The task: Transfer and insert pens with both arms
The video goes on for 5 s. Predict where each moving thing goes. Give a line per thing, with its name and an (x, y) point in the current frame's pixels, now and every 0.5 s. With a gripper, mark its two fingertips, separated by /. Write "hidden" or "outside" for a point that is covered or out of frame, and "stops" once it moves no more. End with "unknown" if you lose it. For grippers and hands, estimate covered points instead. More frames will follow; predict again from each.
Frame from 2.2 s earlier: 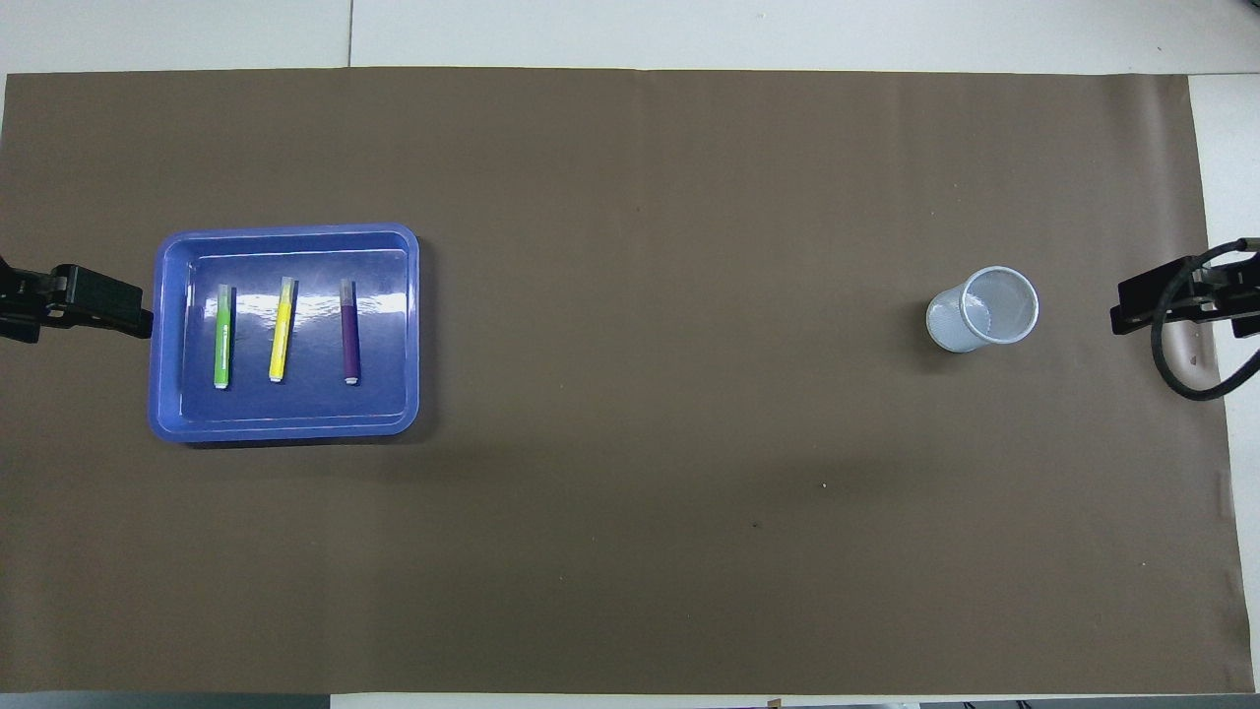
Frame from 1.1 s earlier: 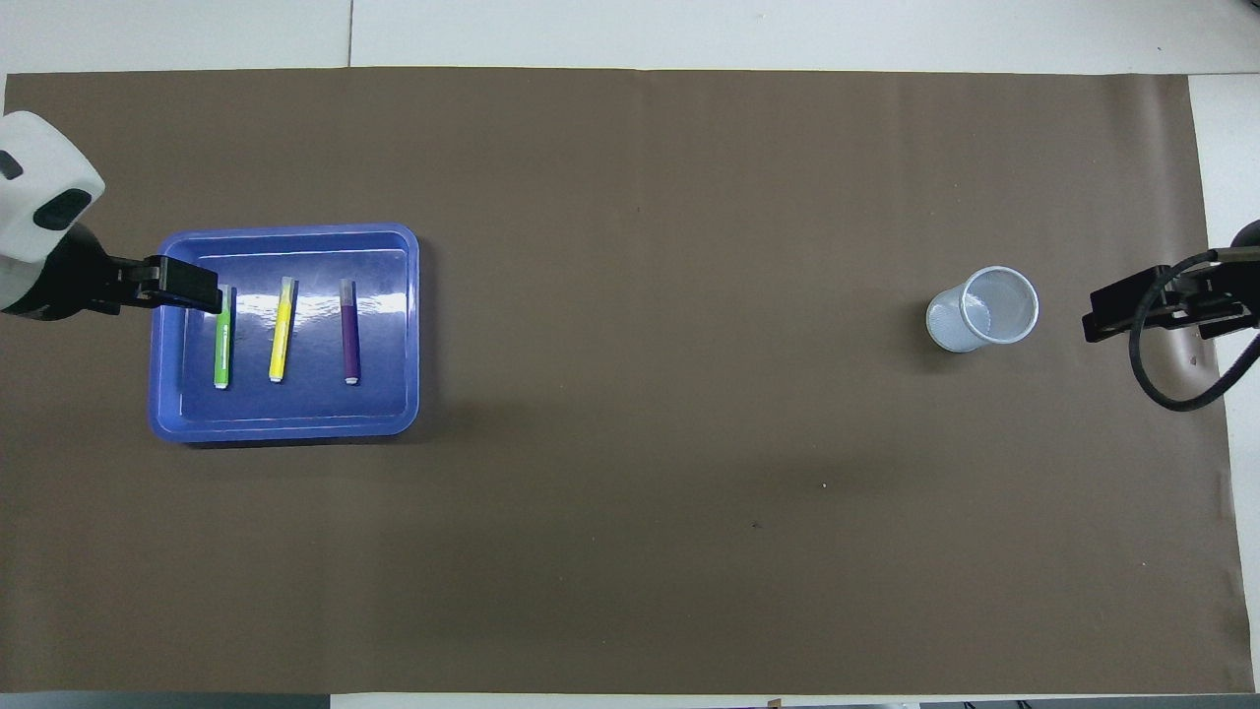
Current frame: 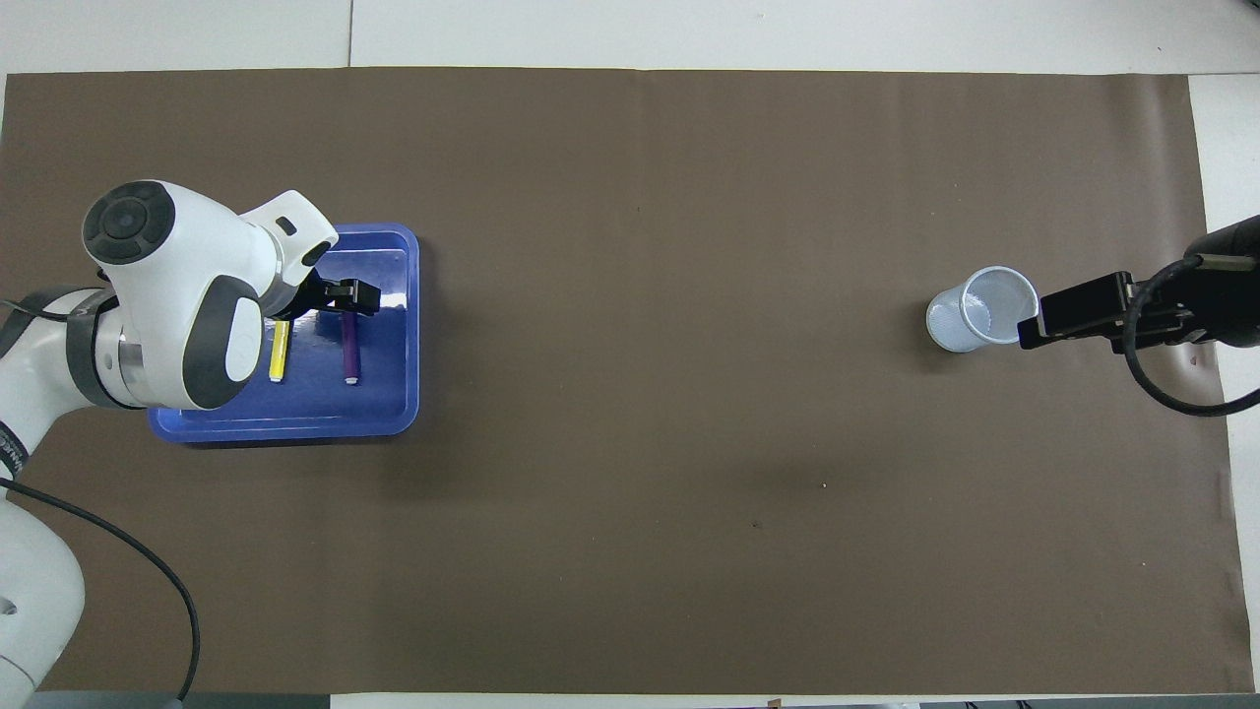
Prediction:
purple pen: (349, 331) (350, 331) (340, 328) (376, 315) (472, 296) (618, 304) (740, 315) (759, 311) stops
robot's left gripper: (368, 304)/(300, 303) (359, 317)/(335, 316) (350, 315)/(338, 315) (344, 286)/(331, 291) (484, 266)/(474, 277) (646, 268)/(641, 284) (717, 303)/(712, 319) (728, 289)/(725, 306) stops
robot's right gripper: (1112, 340)/(1026, 335) (1007, 364)/(946, 345) (976, 362)/(927, 330) (942, 377)/(901, 339) (910, 382)/(883, 337) (810, 353)/(787, 299) (807, 345)/(786, 286) (787, 348)/(766, 299) (782, 341)/(766, 302) (785, 330)/(771, 296) (778, 320)/(773, 307)

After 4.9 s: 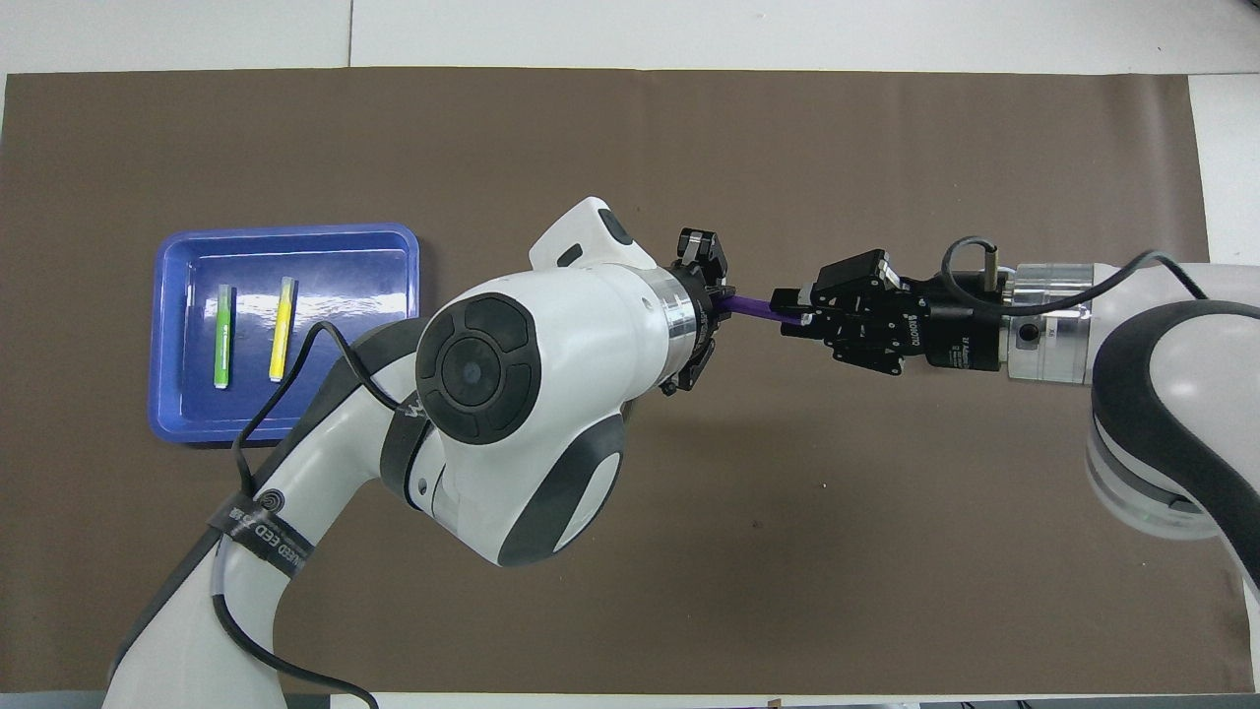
purple pen: (756, 307) (754, 305) (763, 305) (855, 305) (1016, 256) (1019, 290) (1006, 312) stops
yellow pen: (281, 329) (281, 329) (281, 329) hidden (281, 329) (281, 329) (281, 329) (285, 334) (344, 326) (448, 306) (552, 286)
robot's left gripper: (722, 288)/(719, 304) (722, 287)/(719, 304) (711, 284)/(675, 353) (570, 259)/(506, 310) (399, 276)/(327, 291) (311, 298)/(241, 295) (318, 320)/(260, 315) (297, 320)/(285, 320) (293, 319)/(281, 320) (356, 280)/(344, 286) (526, 256)/(518, 270)
robot's right gripper: (779, 321)/(773, 305) (778, 320)/(773, 307) (807, 316)/(798, 306) (961, 292)/(946, 293) (1071, 234)/(1054, 245) (1064, 275)/(1049, 286) (1034, 303)/(1021, 313) (1054, 288)/(1011, 320) (1027, 275)/(964, 312) (937, 301)/(887, 281) (890, 309)/(857, 253)

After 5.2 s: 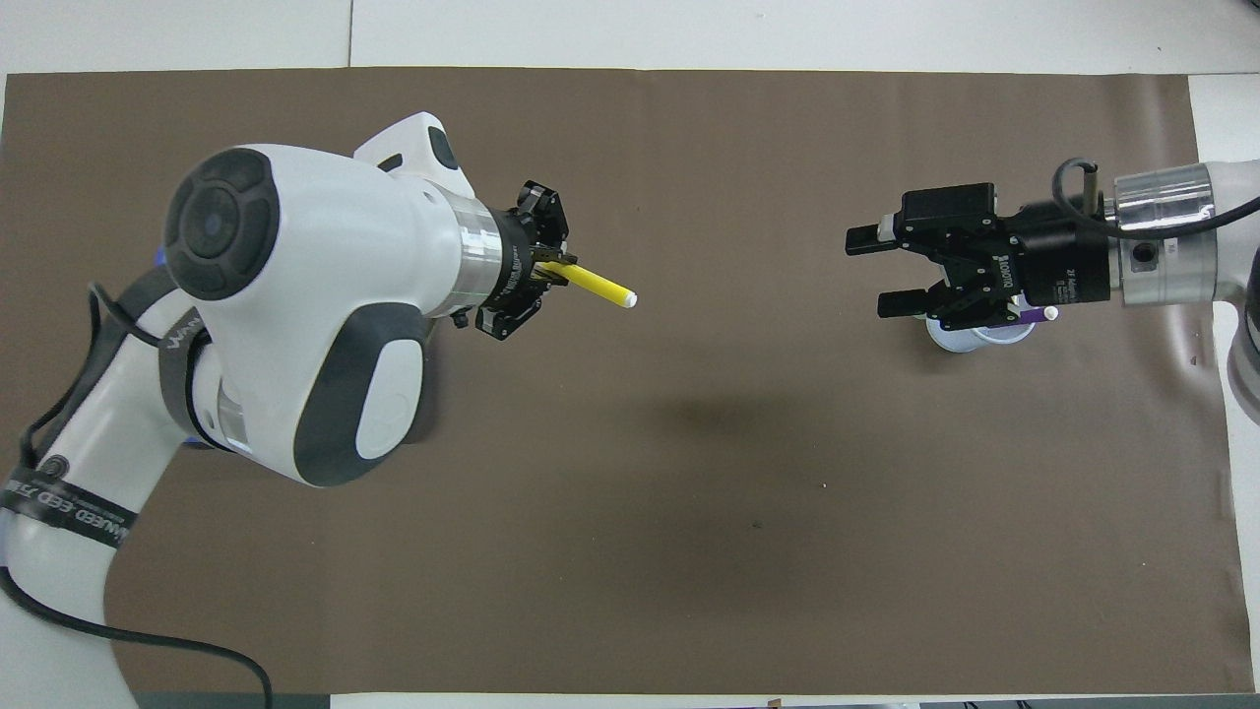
yellow pen: (585, 280) (730, 283) (751, 280) (759, 287) (761, 288) (760, 288) (756, 289) (777, 295) (944, 286) (1013, 291) (1000, 306)
robot's left gripper: (584, 260)/(578, 276) (703, 268)/(702, 285) (720, 264)/(720, 281) (733, 273)/(732, 290) (733, 272)/(732, 289) (733, 272)/(733, 289) (727, 255)/(723, 309) (622, 233)/(577, 309) (437, 273)/(371, 301) (287, 293)/(219, 299) (272, 306)/(207, 309)
robot's right gripper: (872, 303)/(843, 244) (823, 324)/(797, 264) (821, 325)/(796, 269) (795, 310)/(777, 275) (787, 298)/(782, 286) (788, 298)/(782, 287) (790, 297)/(784, 286) (864, 302)/(852, 296) (1030, 272)/(1016, 281) (1039, 283)/(1026, 294) (1018, 300)/(1006, 311)

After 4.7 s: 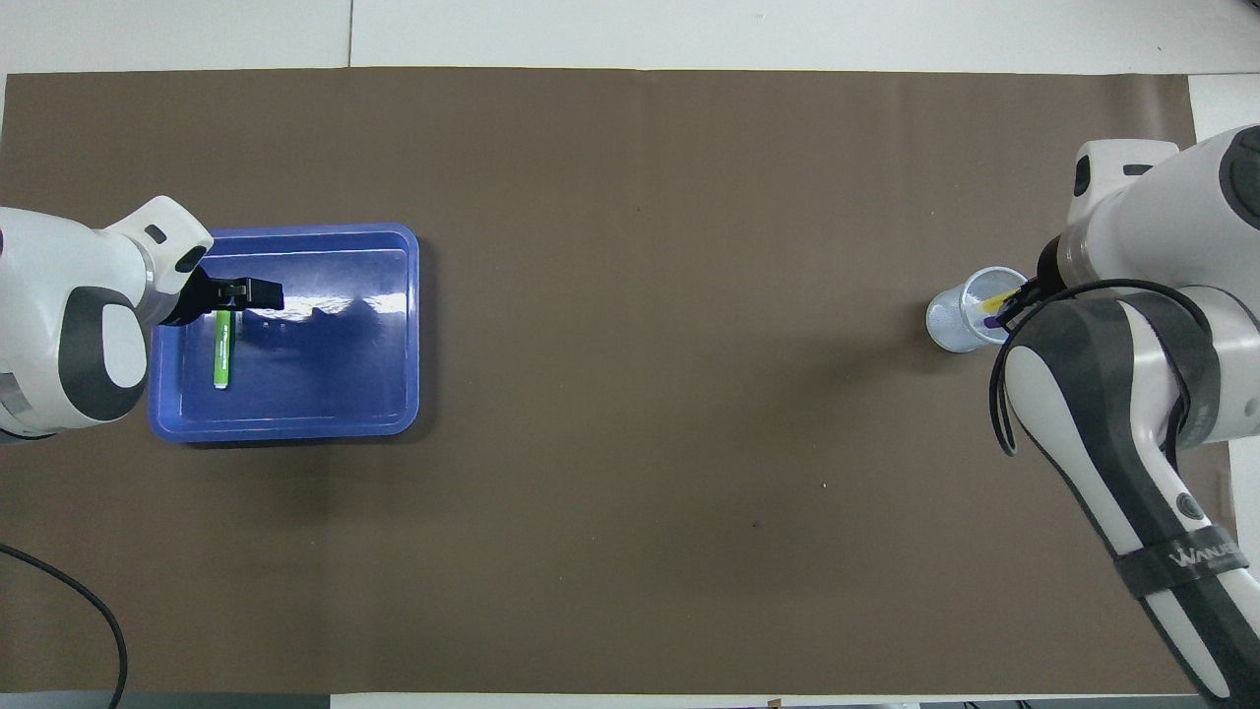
purple pen: (1012, 319) (1012, 319) (1012, 318) (1008, 311) (988, 304) (988, 301) (988, 301) (988, 301) (988, 301) (988, 301) hidden
yellow pen: (1008, 299) (998, 309) (1000, 319) (998, 319) (989, 325) stops
green pen: (223, 337) (223, 337) (226, 336) (223, 331) (250, 322) (418, 311) (574, 307) (696, 314) (724, 292) (727, 284) (727, 282)
robot's left gripper: (276, 298)/(209, 302) (261, 315)/(197, 319) (232, 323)/(220, 324) (230, 318)/(218, 320) (318, 288)/(305, 294) (489, 285)/(480, 297) (638, 293)/(634, 308) (697, 291)/(696, 307) (700, 273)/(701, 289) stops
robot's right gripper: (1029, 293)/(1016, 304) (1014, 302)/(1001, 313) (1024, 315)/(1012, 325) (1032, 312)/(1005, 333) (1044, 293)/(995, 327) (973, 283)/(927, 303) (871, 284)/(834, 269) (806, 281)/(774, 255) (789, 286)/(761, 257) (772, 292)/(745, 267) (760, 288)/(745, 274)

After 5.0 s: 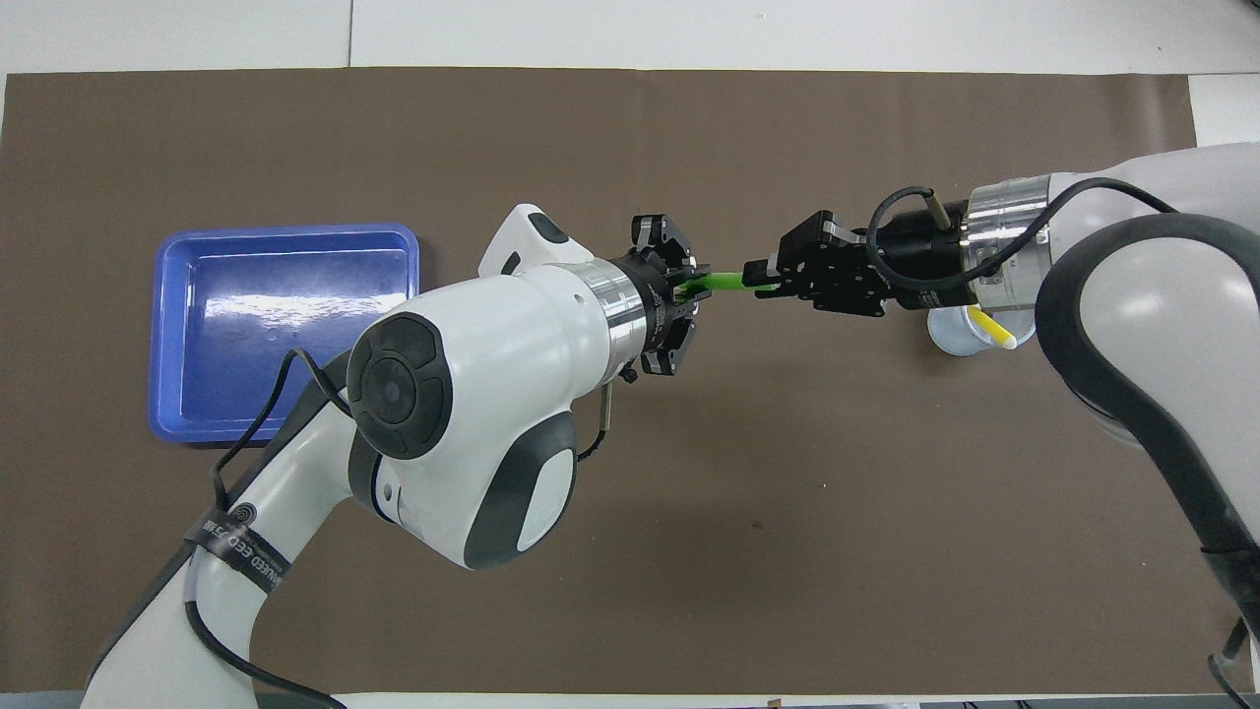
green pen: (727, 282) (732, 281) (832, 278) (927, 278) (1001, 278) (999, 291) (998, 309) (990, 318) (980, 325) stops
robot's left gripper: (700, 268)/(701, 285) (700, 266)/(701, 284) (666, 243)/(649, 311) (528, 245)/(471, 305) (334, 292)/(257, 318) (229, 303)/(137, 319) (165, 312)/(64, 326) (153, 326)/(52, 337) (135, 329)/(33, 340) (147, 333)/(43, 341) (148, 331)/(44, 338)
robot's right gripper: (758, 287)/(746, 275) (756, 284)/(747, 275) (808, 278)/(796, 270) (1000, 265)/(985, 272) (1039, 263)/(1025, 274) (1036, 285)/(1023, 296) (1036, 297)/(1023, 308) (1028, 302)/(1010, 316) (1086, 250)/(1018, 306) (1169, 283)/(1079, 328) (1237, 306)/(1136, 341)

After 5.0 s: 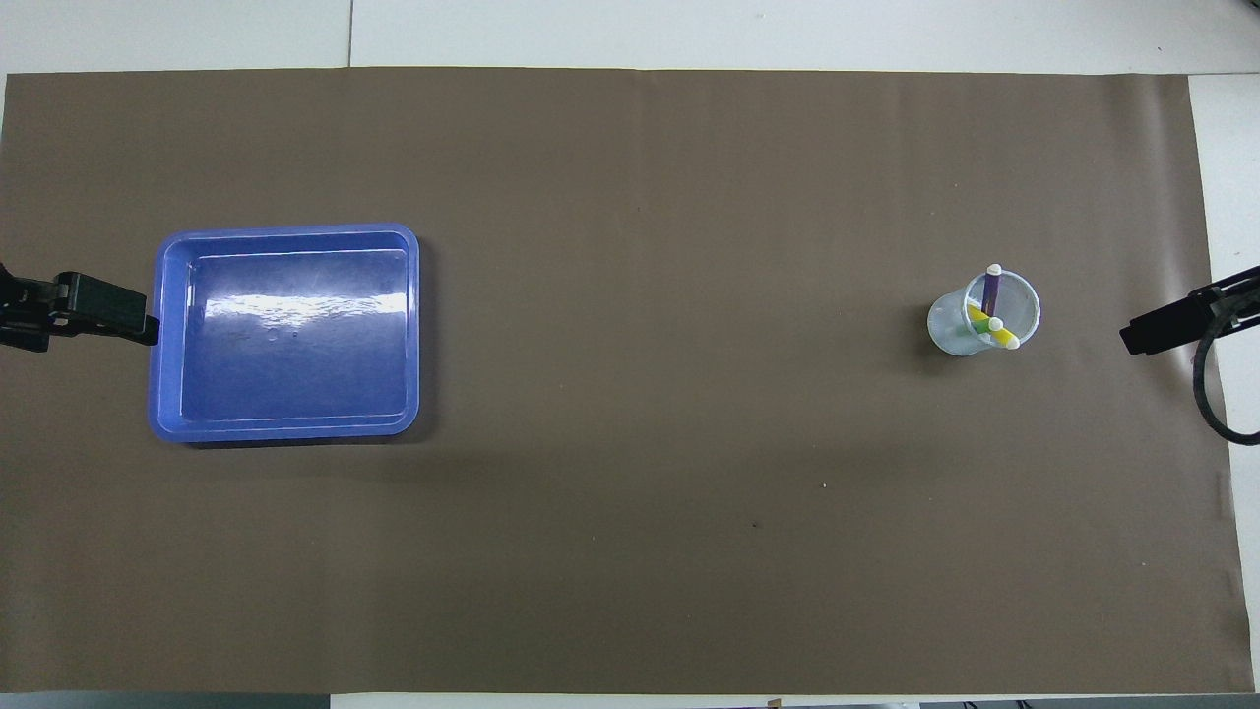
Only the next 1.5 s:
robot's right gripper: (1237, 306)/(1135, 341) (1255, 310)/(1143, 329) outside/(1154, 329) outside/(1152, 329)

